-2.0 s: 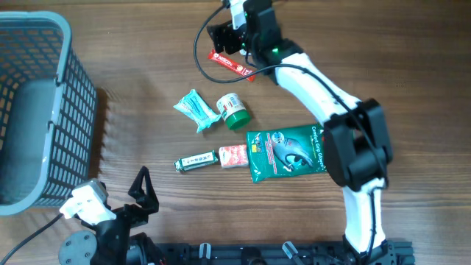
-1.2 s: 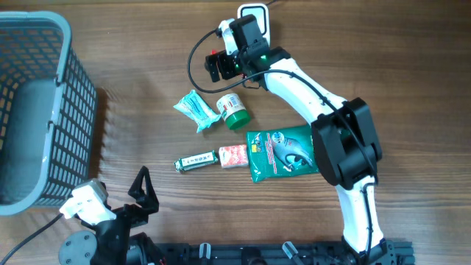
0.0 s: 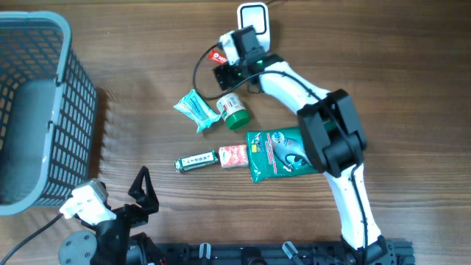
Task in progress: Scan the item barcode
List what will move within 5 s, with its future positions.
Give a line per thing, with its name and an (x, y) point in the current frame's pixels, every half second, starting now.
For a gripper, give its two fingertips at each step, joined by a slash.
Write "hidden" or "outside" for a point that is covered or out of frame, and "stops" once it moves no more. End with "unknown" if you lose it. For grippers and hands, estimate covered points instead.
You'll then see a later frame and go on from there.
red Nescafe stick sachet: (231, 66) (230, 68) (235, 74) hidden hidden (311, 33) (414, 89) (455, 111) stops
robot's right gripper: (216, 77)/(240, 62) (215, 71)/(229, 62) (231, 71)/(231, 71) (235, 7)/(236, 7) (234, 6)/(235, 6) outside (470, 91)/outside (395, 10)/(423, 28) (221, 85)/(254, 76) (222, 113)/(255, 102) (222, 129)/(252, 119)

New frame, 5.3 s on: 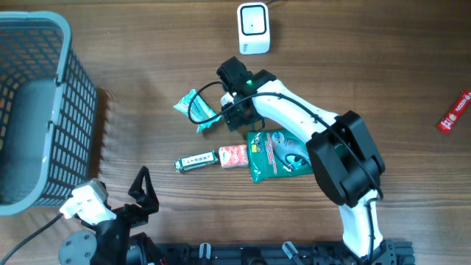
small white jar with green lid: (235, 110) hidden hidden hidden hidden (345, 95) hidden (328, 97) (329, 99) stops
robot's right gripper: (232, 122)/(252, 114) (276, 110)/(292, 95) (267, 132)/(281, 112) (305, 112)/(310, 88) (340, 116)/(341, 93) (334, 102)/(335, 68) (306, 60)/(340, 37) (314, 61)/(352, 58) (319, 72)/(345, 99) (319, 89)/(345, 111) (320, 103)/(337, 116)

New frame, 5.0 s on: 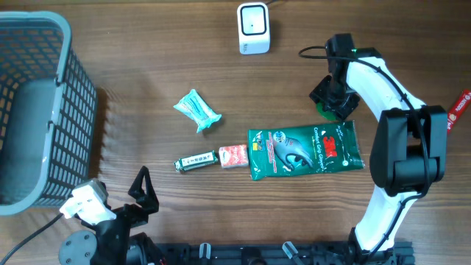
small white jar with green lid: (329, 102) (283, 107) (243, 115) (235, 118) (236, 115) (235, 113) (235, 113) (235, 113) (237, 115) stops
robot's right gripper: (320, 103)/(337, 116) (274, 93)/(284, 114) (231, 104)/(241, 126) (227, 104)/(237, 132) (243, 74)/(250, 109) (227, 93)/(261, 87) (220, 111)/(250, 95) (217, 116)/(244, 99) (221, 120)/(243, 106) (224, 121)/(247, 107) (231, 131)/(252, 115)

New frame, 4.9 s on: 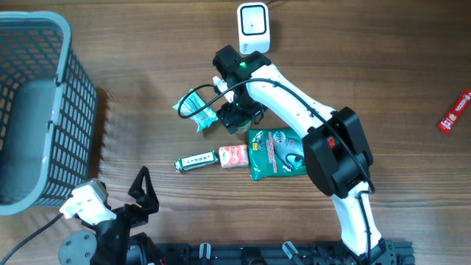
small white jar with green lid: (239, 118) (240, 118) hidden hidden (246, 104) hidden hidden hidden hidden hidden (451, 99)
robot's right gripper: (230, 129)/(252, 113) (233, 132)/(250, 119) (219, 102)/(239, 89) (237, 95)/(262, 102) (231, 105)/(253, 117) (231, 53)/(252, 59) (239, 4)/(262, 9) (245, 2)/(267, 7) (261, 13)/(282, 19) (399, 36)/(411, 56) (444, 86)/(449, 113)

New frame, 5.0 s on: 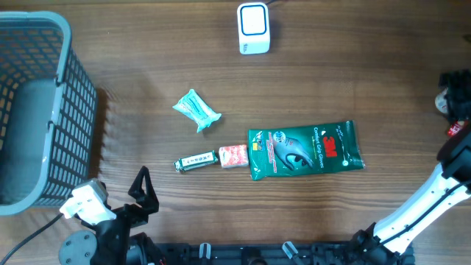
small white jar with green lid: (451, 99) (453, 86) stops
green 3M gloves packet: (305, 150) (305, 150) (305, 150) (305, 145) (295, 119) (260, 101) (244, 94) (256, 88) (277, 86) (295, 79) (303, 67)
robot's right gripper: (445, 81)/(451, 112) outside (294, 74)/(321, 104) (289, 126)/(310, 151) (300, 123)/(301, 124) (248, 90)/(248, 90) (243, 100)/(243, 99) (240, 85)/(240, 86) (260, 78)/(260, 79) (293, 62)/(293, 63) (285, 54)/(285, 54)

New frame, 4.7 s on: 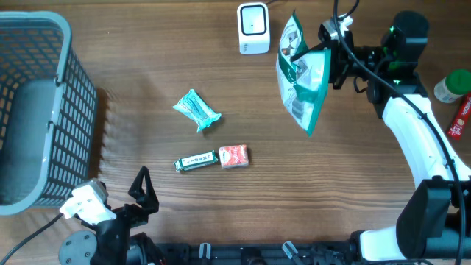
green 3M gloves packet: (302, 75) (303, 62) (301, 39) (289, 15) (341, 24) (411, 41) (443, 53) stops
robot's right gripper: (293, 61)/(293, 62) (299, 74)/(299, 74) (305, 27)/(306, 28) outside (324, 19)/(324, 20) (444, 41)/(459, 52) (325, 14)/(347, 34) (212, 129)/(244, 118) (245, 123)/(285, 111) (247, 168)/(277, 156) (243, 165)/(267, 152)

